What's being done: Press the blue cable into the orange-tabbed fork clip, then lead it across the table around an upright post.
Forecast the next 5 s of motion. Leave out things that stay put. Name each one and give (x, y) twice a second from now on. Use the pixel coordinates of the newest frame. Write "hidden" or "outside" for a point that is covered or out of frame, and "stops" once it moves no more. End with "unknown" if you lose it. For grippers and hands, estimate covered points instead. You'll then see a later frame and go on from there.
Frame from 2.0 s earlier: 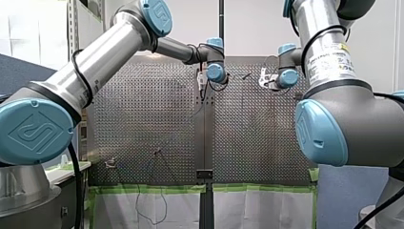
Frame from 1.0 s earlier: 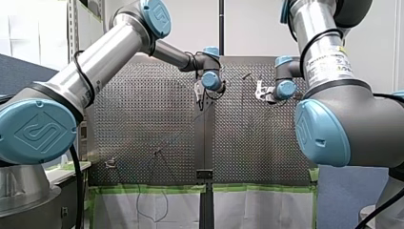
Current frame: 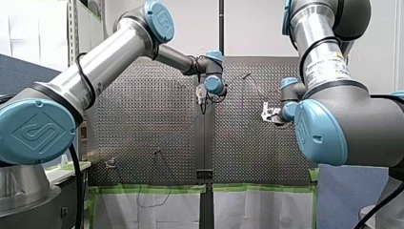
blue cable: (183, 145) (187, 142) (193, 137) (198, 133) (203, 131) (206, 129) (209, 127) stops
robot's right gripper: (279, 120) (283, 130) (287, 145) (292, 156) (300, 163) (306, 171) (309, 177) (312, 181) stops

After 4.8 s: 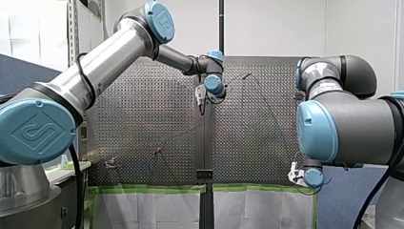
robot's left gripper: (222, 93) (221, 89) (221, 83) (219, 78) (220, 63) (229, 55) (239, 58) (244, 63) (247, 63) (245, 67) (244, 71)

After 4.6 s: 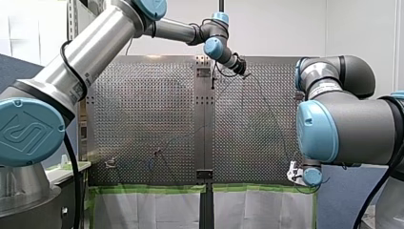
robot's left gripper: (244, 70) (244, 71) (241, 73) (235, 73) (234, 71) (235, 71) (230, 69) (225, 57) (221, 45) (217, 34) (211, 21)

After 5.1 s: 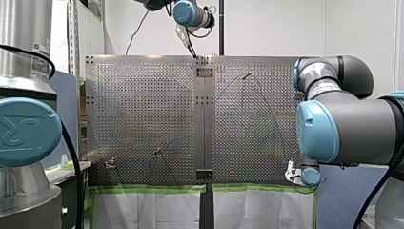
robot's left gripper: (210, 19) (208, 28) (204, 48) (202, 59) (198, 75) (192, 90) (185, 103) (182, 127) (180, 140) stops

